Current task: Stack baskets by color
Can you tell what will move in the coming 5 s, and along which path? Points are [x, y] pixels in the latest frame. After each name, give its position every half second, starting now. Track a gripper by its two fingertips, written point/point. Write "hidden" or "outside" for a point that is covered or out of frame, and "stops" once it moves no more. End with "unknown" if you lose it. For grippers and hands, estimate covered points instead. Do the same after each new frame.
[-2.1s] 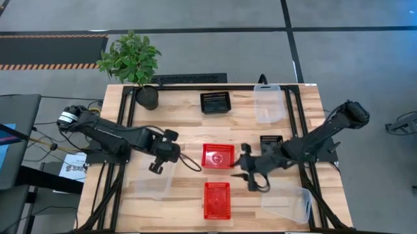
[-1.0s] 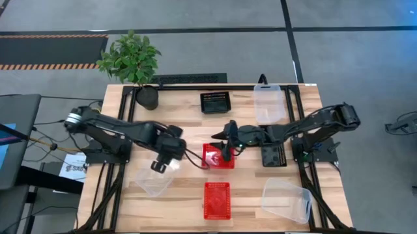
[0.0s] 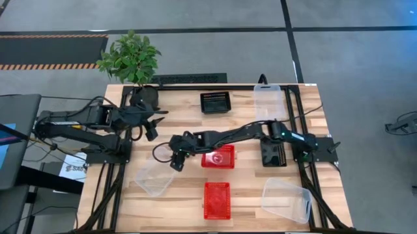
clear plastic bin: [159, 173] [163, 172] [173, 178] [197, 158] [221, 121] [225, 106] [213, 102] [205, 106] [205, 108] [205, 109] [210, 118]
robot's left gripper: [161, 109]/[164, 117] [162, 110]/[165, 118] [156, 104]/[160, 111] [148, 102]/[153, 108] [158, 104]/[163, 111] [186, 117]/[190, 120] [189, 111]/[194, 113] [181, 106]/[186, 107] [181, 104]/[181, 104] [183, 100]/[183, 100] [189, 97]/[189, 97]
robot's right gripper: [170, 158]/[174, 150] [171, 153]/[172, 152] [175, 154]/[175, 154] [197, 142]/[197, 142] [243, 100]/[243, 100] [245, 96]/[245, 96] [232, 93]/[232, 93] [220, 100]/[220, 100] [216, 108]/[217, 107] [209, 126]/[218, 113] [242, 127]/[247, 111]

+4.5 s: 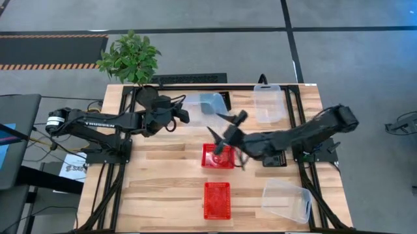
clear plastic bin: [205, 109] [210, 118] [213, 118] [216, 114] [219, 110] [219, 110] [224, 107] [238, 97] [251, 88] [267, 88] [269, 94]
robot's left gripper: [183, 100]/[183, 100] [189, 97]/[189, 97] [221, 89]/[221, 89] [226, 87]/[226, 87] [220, 90]/[220, 90] [217, 92]/[217, 92] [219, 92]/[219, 92] [212, 80]/[217, 88] [187, 72]/[195, 83] [189, 117]/[193, 129] [189, 125]/[192, 137]
robot's right gripper: [209, 126]/[218, 113] [242, 127]/[247, 111] [262, 117]/[270, 104] [267, 108]/[277, 98] [236, 109]/[247, 98] [234, 107]/[242, 99] [236, 106]/[236, 106] [239, 106]/[239, 106] [264, 92]/[264, 92] [287, 88]/[287, 88] [284, 91]/[284, 91]

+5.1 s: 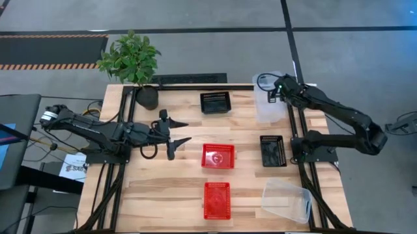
robot's left gripper: [189, 125]/[192, 137] [189, 125]/[192, 137] [189, 125]/[192, 136] [189, 125]/[192, 136] [189, 123]/[192, 135] [189, 123]/[192, 135] [189, 123]/[192, 134] [190, 125]/[193, 137] [198, 135]/[199, 147] [200, 138]/[201, 150] [199, 144]/[199, 156]
robot's right gripper: [283, 92]/[283, 92] [282, 94]/[282, 94] [281, 94]/[284, 94] [281, 96]/[282, 96] [281, 99]/[283, 99] [279, 99]/[285, 99] [274, 92]/[282, 90] [254, 118]/[260, 112] [251, 156]/[252, 149] [235, 182]/[233, 173] [221, 191]/[219, 183]

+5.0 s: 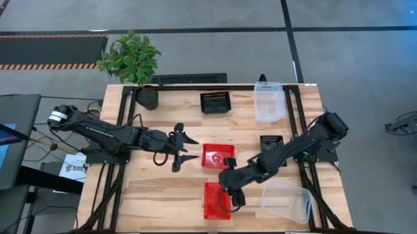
red plastic basket: [217, 201] [217, 201] [217, 201] [217, 201] [215, 203] [216, 179] [221, 173] [227, 173] [234, 188] [224, 182] [214, 150]
robot's left gripper: [199, 144]/[199, 156] [183, 148]/[185, 160] [180, 148]/[182, 161] [180, 148]/[182, 161] [180, 149]/[182, 161] [180, 150]/[182, 163] [180, 150]/[182, 163] [183, 151]/[184, 164] [191, 158]/[193, 169] [193, 166]/[194, 178] [182, 153]/[185, 164]
robot's right gripper: [221, 191]/[219, 183] [220, 194]/[218, 186] [218, 189]/[217, 181] [217, 188]/[216, 181] [216, 188]/[215, 187] [218, 164]/[218, 164] [223, 148]/[223, 147] [225, 157]/[225, 157] [232, 171]/[232, 171] [226, 167]/[226, 167] [230, 142]/[230, 142]

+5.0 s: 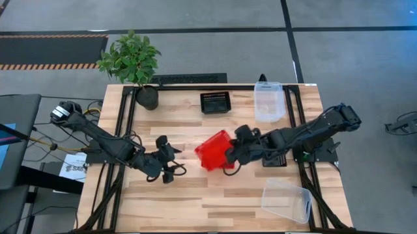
clear plastic bin: [287, 200] [287, 200] [287, 200] [287, 200] [287, 200] [287, 200] [287, 200] [287, 200] [287, 201] [283, 204] [281, 208]
robot's left gripper: [182, 153]/[185, 164] [182, 154]/[182, 166] [181, 160]/[180, 172] [181, 161]/[179, 173] [181, 161]/[179, 173] [181, 162]/[179, 173] [181, 162]/[179, 174] [183, 164]/[182, 176] [185, 164]/[185, 176] [186, 160]/[186, 172] [187, 158]/[187, 170]
robot's right gripper: [230, 142]/[230, 142] [231, 144]/[231, 144] [228, 150]/[228, 150] [231, 152]/[231, 153] [230, 152]/[233, 153] [232, 150]/[238, 150] [247, 175]/[252, 170] [276, 178]/[277, 172] [287, 181]/[287, 175] [289, 183]/[289, 177] [285, 188]/[287, 183]

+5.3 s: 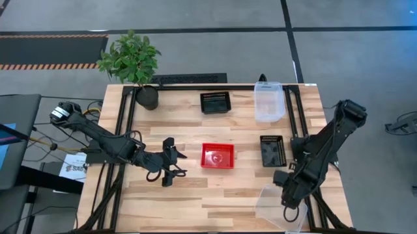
clear plastic bin: [281, 208] [280, 208] [280, 208] [280, 209] [279, 210] [263, 199] [253, 125] [260, 94] [269, 82] [270, 86] [270, 89]
robot's left gripper: [187, 158]/[187, 170] [187, 158]/[187, 170] [188, 157]/[188, 169] [188, 156]/[188, 168] [189, 154]/[189, 166] [189, 154]/[189, 166] [190, 151]/[189, 163] [188, 142]/[189, 154] [185, 143]/[187, 154] stops
robot's right gripper: [286, 193]/[287, 187] [287, 191]/[288, 186] [285, 194]/[286, 189] [282, 198]/[283, 193] [280, 195]/[280, 194] [267, 190]/[267, 190] [252, 119]/[252, 119] [275, 77]/[275, 77] [279, 81]/[279, 81] [279, 86]/[279, 86] [279, 84]/[279, 84]

